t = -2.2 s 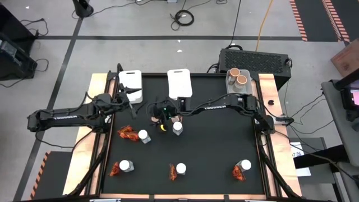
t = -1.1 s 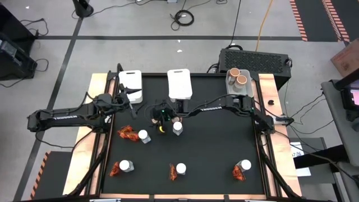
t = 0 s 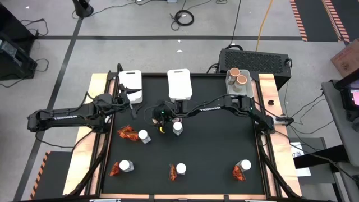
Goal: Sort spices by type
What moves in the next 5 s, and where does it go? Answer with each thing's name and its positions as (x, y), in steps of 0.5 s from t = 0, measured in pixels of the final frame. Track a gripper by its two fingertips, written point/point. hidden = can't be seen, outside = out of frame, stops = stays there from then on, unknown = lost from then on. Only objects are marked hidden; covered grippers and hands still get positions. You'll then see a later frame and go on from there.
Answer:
copper-lidded spice jar: (156, 121) (158, 117) (177, 99) hidden (229, 76) (231, 77) (231, 76) (231, 76) hidden hidden (235, 88)
right gripper: (155, 117)/(155, 126) (156, 114)/(156, 122) (174, 96)/(177, 104) (210, 77)/(208, 84) (230, 76)/(225, 82) (233, 77)/(228, 84) (233, 76)/(229, 84) (234, 76)/(229, 83) (236, 81)/(230, 87) (237, 83)/(230, 89) (237, 85)/(230, 91)

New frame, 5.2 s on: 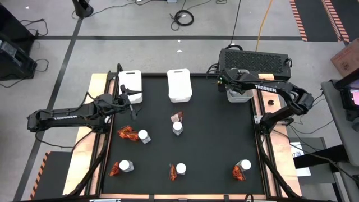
left gripper: (142, 91)/(142, 107) (142, 91)/(142, 107) (146, 97)/(144, 111) (147, 98)/(147, 112) (145, 93)/(146, 106) (142, 88)/(145, 100) stops
right gripper: (238, 86)/(231, 91) (237, 81)/(228, 90) (211, 78)/(204, 90) (188, 95)/(183, 108) (178, 115)/(176, 130) (175, 120)/(175, 134) (174, 122)/(175, 136) (175, 124)/(176, 136) stops

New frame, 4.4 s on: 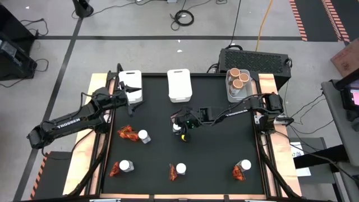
white-capped spice jar: (178, 128) (177, 128) (173, 128) (169, 100) (175, 78) (179, 76) (181, 77) (182, 77) stops
right gripper: (176, 126)/(176, 135) (176, 126)/(176, 135) (172, 126)/(172, 134) (167, 99)/(170, 107) (177, 78)/(173, 84) (182, 75)/(176, 81) (184, 76)/(178, 82) (186, 76)/(177, 82) (178, 82)/(171, 90) (165, 91)/(161, 102) (153, 103)/(152, 116)

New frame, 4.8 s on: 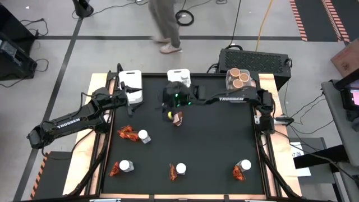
white-capped spice jar: (144, 136) (144, 136) (144, 136) (144, 136) (144, 136) (144, 136) (148, 130) (154, 123) (159, 115) (169, 93) (177, 74)
right gripper: (157, 97)/(155, 110) (148, 113)/(148, 125) (142, 123)/(143, 136) (142, 124)/(143, 139) (143, 129)/(145, 142) (144, 132)/(146, 142) (148, 127)/(150, 136) (153, 119)/(156, 128) (158, 112)/(162, 120) (169, 90)/(169, 98) (178, 72)/(176, 80)

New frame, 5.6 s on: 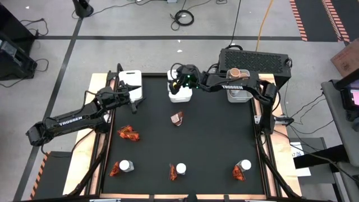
white-capped spice jar: (176, 78) hidden hidden hidden hidden hidden hidden (186, 86) stops
left gripper: (141, 86)/(146, 98) (141, 86)/(146, 98) (141, 86)/(146, 98) (141, 86)/(146, 98) (141, 86)/(146, 98) (142, 87)/(146, 98) (142, 88)/(146, 99) (145, 92)/(147, 104) (147, 100)/(147, 112) (150, 111)/(146, 123) (150, 110)/(149, 123)
right gripper: (178, 78)/(173, 84) (181, 80)/(176, 87) (184, 82)/(180, 90) (186, 83)/(182, 92) (186, 82)/(182, 93) (182, 80)/(177, 92) (168, 79)/(162, 91) (172, 112)/(170, 125) (174, 128)/(173, 141) (174, 132)/(174, 146) (198, 135)/(204, 148)

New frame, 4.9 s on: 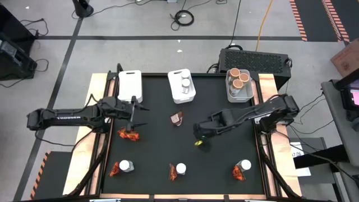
white-capped spice jar: (181, 169) (181, 169) (181, 169) (181, 169) (181, 169) (181, 169) (181, 169) (181, 169) (180, 162) (178, 138) (176, 105)
left gripper: (150, 110)/(149, 123) (151, 110)/(149, 123) (155, 113)/(153, 126) (157, 115)/(155, 128) (155, 115)/(154, 129) (154, 116)/(154, 129) (154, 116)/(154, 129) (154, 116)/(154, 129) (154, 116)/(154, 129) (155, 113)/(155, 126) (155, 108)/(156, 121)
right gripper: (195, 133)/(201, 147) (211, 141)/(219, 154) (217, 144)/(226, 157) (208, 144)/(215, 157) (190, 142)/(194, 156) (177, 148)/(181, 162) (173, 162)/(181, 174) (176, 164)/(182, 174) (176, 159)/(182, 168) (176, 136)/(179, 144) (176, 105)/(175, 112)

